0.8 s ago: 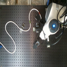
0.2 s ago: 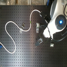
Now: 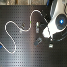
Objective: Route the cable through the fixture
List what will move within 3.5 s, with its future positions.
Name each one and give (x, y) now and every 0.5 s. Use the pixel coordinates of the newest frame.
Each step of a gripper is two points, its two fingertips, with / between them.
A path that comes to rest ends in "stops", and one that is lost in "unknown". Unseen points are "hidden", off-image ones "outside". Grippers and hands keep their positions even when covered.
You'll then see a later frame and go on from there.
robot's right gripper: (49, 28)/(49, 28) (46, 29)/(47, 29) (49, 29)/(50, 29) (55, 26)/(56, 26) (58, 26)/(59, 26) (57, 28)/(58, 27) (56, 28)/(56, 28) (57, 28)/(57, 27)

